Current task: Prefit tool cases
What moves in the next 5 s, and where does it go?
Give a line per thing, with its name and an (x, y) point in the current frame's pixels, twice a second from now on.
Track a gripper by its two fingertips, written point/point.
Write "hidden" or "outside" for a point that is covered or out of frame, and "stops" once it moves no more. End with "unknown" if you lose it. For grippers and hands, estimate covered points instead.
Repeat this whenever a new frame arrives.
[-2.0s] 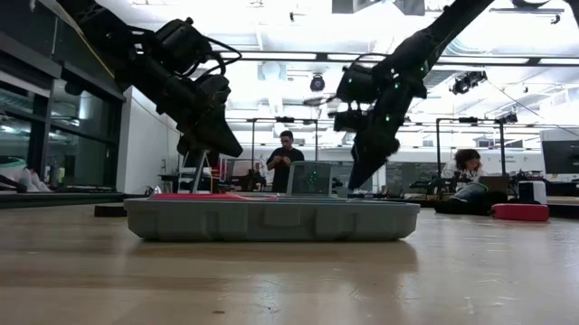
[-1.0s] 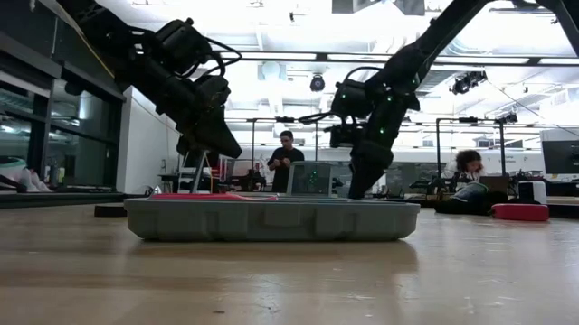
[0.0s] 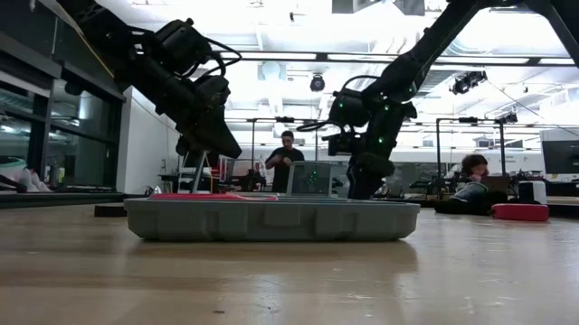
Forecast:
robot's left gripper: (240, 155)/(242, 152) (240, 155)/(242, 152) (256, 145)/(257, 142) (315, 170)/(316, 169) (313, 184)/(313, 183) (307, 188)/(307, 188) (312, 189)/(312, 189) (330, 155)/(330, 155) (306, 182)/(306, 182) (324, 180)/(324, 180) (289, 154)/(289, 154)
robot's right gripper: (351, 217)/(348, 215) (356, 221)/(357, 221) (334, 183)/(334, 183) (332, 181)/(332, 181) (340, 189)/(340, 189) (369, 153)/(369, 153) (393, 144)/(393, 144) (389, 140)/(389, 140) (385, 137)/(385, 137) (383, 151)/(383, 151) (359, 174)/(359, 174)

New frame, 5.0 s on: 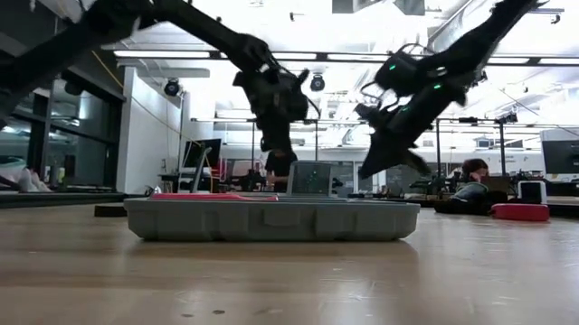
red rounded tape measure: (520, 212) (520, 212) (520, 212) (520, 212) (520, 212) (520, 212) (520, 212) (520, 212) (508, 212) (486, 211) (481, 211)
robot's left gripper: (289, 154)/(289, 154) (264, 159)/(264, 159) (258, 169)/(258, 169) (258, 169)/(258, 169) (258, 169)/(258, 169) (261, 168)/(261, 168) (319, 143)/(319, 143) (346, 150)/(346, 150) (334, 155)/(334, 155) (328, 167)/(328, 167) (324, 170)/(324, 170)
robot's right gripper: (359, 174)/(359, 174) (315, 184)/(315, 184) (327, 204)/(327, 204) (311, 194)/(311, 194) (325, 211)/(325, 211) (385, 220)/(385, 220) (414, 177)/(414, 177) (459, 218)/(459, 218) (429, 214)/(429, 214) (392, 208)/(392, 208) (415, 194)/(415, 194)

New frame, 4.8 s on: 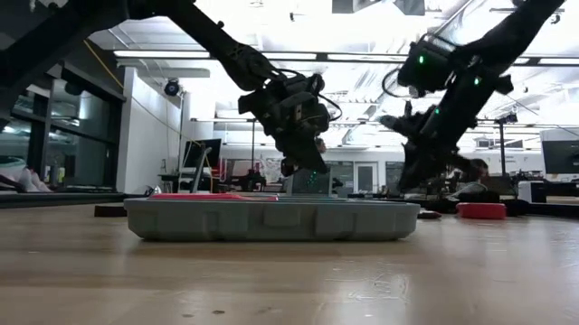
red rounded tape measure: (481, 211) (500, 212) (528, 212) stops
hex key set in red holder: (424, 214) (424, 214) (422, 214) (422, 214) (428, 216) (430, 216) (430, 216) (424, 216) (417, 215) (409, 215) hidden
robot's left gripper: (324, 169)/(324, 169) (322, 171)/(322, 171) (322, 171)/(322, 171) (320, 172)/(320, 172) (318, 172)/(318, 172) (318, 172)/(318, 172) (318, 172)/(318, 172) (329, 168)/(329, 168) (339, 177)/(339, 177) (359, 166)/(359, 166) (385, 180)/(385, 180)
robot's right gripper: (399, 191)/(399, 191) (472, 210)/(472, 210) (421, 205)/(421, 205) (393, 217)/(393, 217) (405, 182)/(405, 182) (437, 190)/(437, 190) (457, 216)/(457, 216) (437, 218)/(437, 218) (417, 212)/(417, 212) (419, 202)/(419, 202) (418, 205)/(418, 205)

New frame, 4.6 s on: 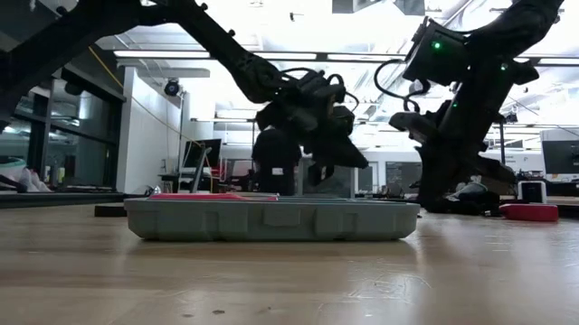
robot's left gripper: (365, 162)/(365, 162) (380, 186)/(381, 185) (380, 208)/(389, 196) (367, 216)/(376, 206) (366, 226)/(376, 216) (370, 218)/(379, 208) (369, 215)/(377, 203) (371, 221)/(380, 210) (358, 228)/(367, 219) (358, 226)/(366, 216) (358, 224)/(366, 213)
robot's right gripper: (420, 204)/(420, 204) (418, 205)/(418, 205) (411, 219)/(411, 219) (403, 216)/(403, 216) (397, 214)/(397, 214) (391, 211)/(391, 211) (386, 203)/(386, 203) (429, 210)/(429, 210) (395, 223)/(395, 223) (390, 220)/(390, 220) (391, 219)/(391, 219)

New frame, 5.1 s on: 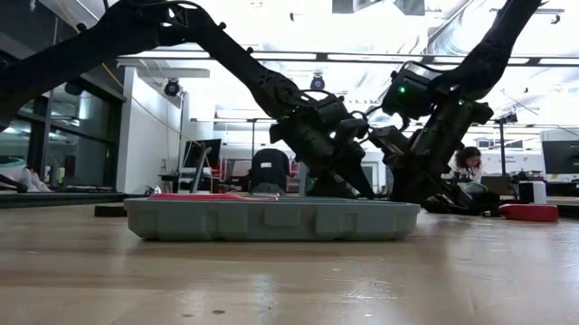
gray plastic tool case: (272, 218) (272, 218) (268, 220) (246, 225) (222, 229) (222, 229) (222, 229) (222, 229) (221, 229) (220, 231) (214, 233)
hex key set in red holder: hidden hidden hidden (298, 165) (257, 133) (224, 171) (207, 160) (205, 160) (217, 175) (207, 188) (207, 192)
robot's left gripper: (360, 223)/(368, 213) (370, 222)/(378, 212) (360, 209)/(361, 208) (295, 161)/(295, 160) (254, 130)/(254, 128) (223, 166)/(222, 164) (200, 153)/(200, 151) (217, 157)/(217, 155) (217, 179)/(217, 177) (211, 188)/(211, 187) (226, 180)/(225, 178)
robot's right gripper: (391, 218)/(391, 218) (387, 214)/(387, 214) (380, 197)/(380, 197) (402, 162)/(402, 162) (405, 170)/(405, 170) (429, 167)/(429, 167) (431, 168)/(431, 168) (427, 177)/(427, 177) (419, 190)/(419, 190) stops

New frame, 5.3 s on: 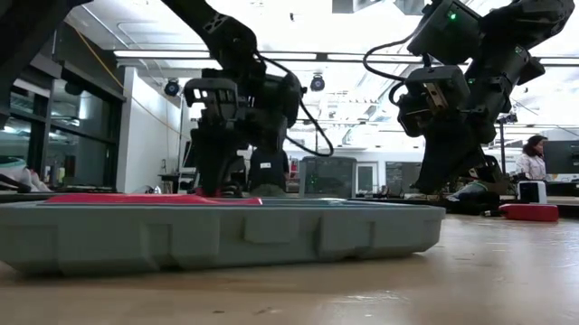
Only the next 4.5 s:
gray plastic tool case: (211, 235) (212, 237) (209, 234) (207, 230) (209, 227) (210, 224) stops
robot's left gripper: (210, 198)/(209, 196) (201, 202)/(199, 196) (203, 205)/(201, 196) (203, 212)/(201, 203) (220, 204)/(218, 198) (216, 203)/(214, 197) (215, 203)/(214, 198) (215, 196)/(214, 191) (215, 195)/(214, 191) (222, 179)/(221, 176)

